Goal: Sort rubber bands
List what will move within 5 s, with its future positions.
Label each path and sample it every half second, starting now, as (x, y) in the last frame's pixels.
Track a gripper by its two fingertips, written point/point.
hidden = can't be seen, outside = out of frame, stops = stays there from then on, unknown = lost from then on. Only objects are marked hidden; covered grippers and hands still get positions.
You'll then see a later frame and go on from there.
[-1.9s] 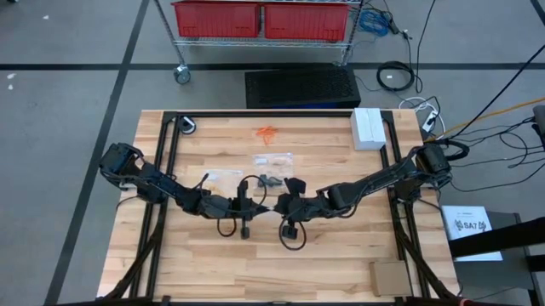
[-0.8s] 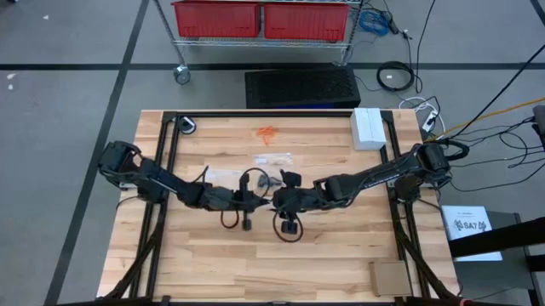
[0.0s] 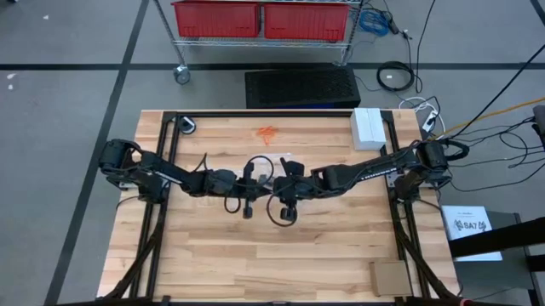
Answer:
robot's left gripper: (273, 193)/(273, 193) (272, 190)/(272, 190) (271, 187)/(271, 187) (269, 183)/(269, 183) (268, 177)/(268, 177) (268, 179)/(268, 179) (268, 179)/(268, 179) (268, 179)/(268, 179) (268, 182)/(268, 182) stops
robot's right gripper: (274, 194)/(274, 192) (278, 195)/(278, 194) (292, 199)/(292, 199) (302, 203)/(302, 202) (300, 204)/(301, 198) (284, 187)/(284, 187) (283, 185)/(283, 185) (282, 185)/(282, 185) (279, 184)/(279, 184) (277, 188)/(277, 188) (275, 187)/(275, 187)

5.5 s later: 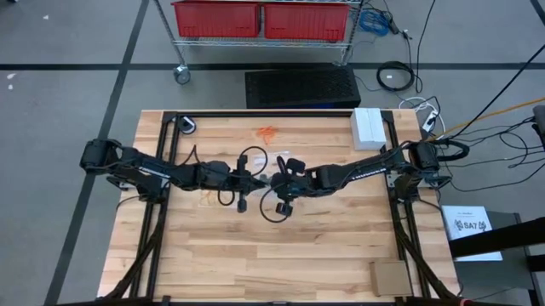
clear empty zip bag: (274, 189) (272, 195) (271, 211) (269, 203) (268, 201) (268, 199) (268, 198) (269, 197) (270, 196) (269, 190) (264, 183)
robot's left gripper: (267, 186)/(267, 186) (267, 191)/(267, 191) (267, 188)/(267, 188) (267, 190)/(267, 190) (267, 187)/(267, 187) (268, 189)/(268, 189) (268, 190)/(268, 190) (268, 190)/(268, 190) (266, 187)/(266, 187) (260, 179)/(260, 179) (247, 177)/(247, 177)
robot's right gripper: (274, 189)/(275, 185) (268, 193)/(268, 193) (266, 208)/(266, 208) (262, 201)/(263, 197) (263, 205)/(264, 201) (262, 200)/(262, 200) (258, 200)/(259, 199) (254, 197)/(254, 197) (265, 206)/(265, 206) (276, 195)/(276, 191) (279, 165)/(282, 157)

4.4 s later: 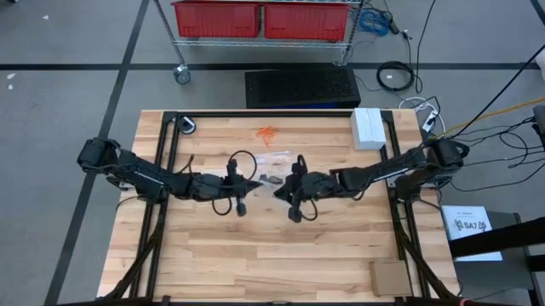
clear empty zip bag: (270, 192) (267, 183) (255, 185) (254, 185) (252, 184) (251, 181) (249, 178) (238, 173) stops
robot's left gripper: (262, 183)/(262, 183) (251, 176)/(251, 176) (237, 179)/(237, 179) (233, 179)/(233, 179) (233, 177)/(233, 177) (233, 177)/(233, 177) (230, 171)/(230, 171) (222, 165)/(222, 165) (221, 160)/(221, 160) stops
robot's right gripper: (273, 196)/(274, 195) (279, 172)/(282, 164) (277, 149)/(278, 141) (272, 145)/(272, 138) (272, 144)/(272, 142) (275, 142)/(275, 142) (279, 143)/(279, 142) (284, 129)/(284, 124) (276, 131)/(276, 124) (278, 130)/(278, 127) (287, 123)/(287, 123)

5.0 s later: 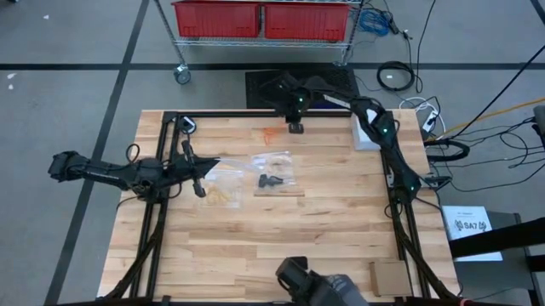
clear empty zip bag: (237, 168) (241, 166) (245, 165) (249, 165) stops
robot's left gripper: (221, 160)/(221, 160) (224, 157)/(224, 157) (230, 158)/(230, 158) (233, 154)/(233, 154) (237, 156)/(237, 156) stops
robot's right gripper: (287, 123)/(287, 123) (288, 121)/(288, 121) (269, 146)/(269, 146) (266, 156)/(266, 156) (265, 158)/(265, 158) (265, 158)/(265, 158) (265, 162)/(265, 162) (263, 153)/(263, 153) stops

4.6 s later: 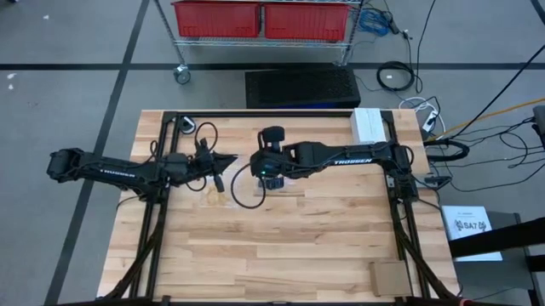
robot's right gripper: (263, 154)/(263, 154) (261, 158)/(261, 158) (256, 162)/(256, 162) (255, 166)/(255, 166) (254, 165)/(254, 165) (252, 167)/(252, 167) (252, 164)/(252, 164) (250, 162)/(254, 157) (255, 155)/(255, 155) (277, 148)/(278, 147) (291, 171)/(291, 171)

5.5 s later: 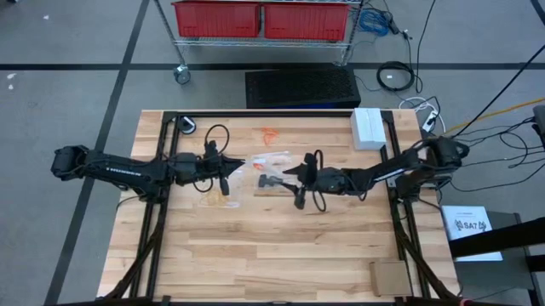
robot's left gripper: (245, 161)/(245, 161) (246, 163)/(246, 163) (250, 167)/(250, 168) (253, 170)/(254, 176) (248, 169)/(249, 174) (248, 168)/(248, 168) (248, 169)/(248, 170) (243, 172)/(243, 172) (236, 168)/(236, 168) stops
robot's right gripper: (280, 182)/(283, 173) (277, 172)/(277, 171) (275, 170)/(275, 169) (273, 170)/(273, 170) (278, 167)/(278, 167) (281, 169)/(281, 169) (279, 171)/(281, 166) (284, 159)/(288, 148) (286, 138)/(288, 129) (279, 136)/(280, 128) (278, 134)/(278, 132)

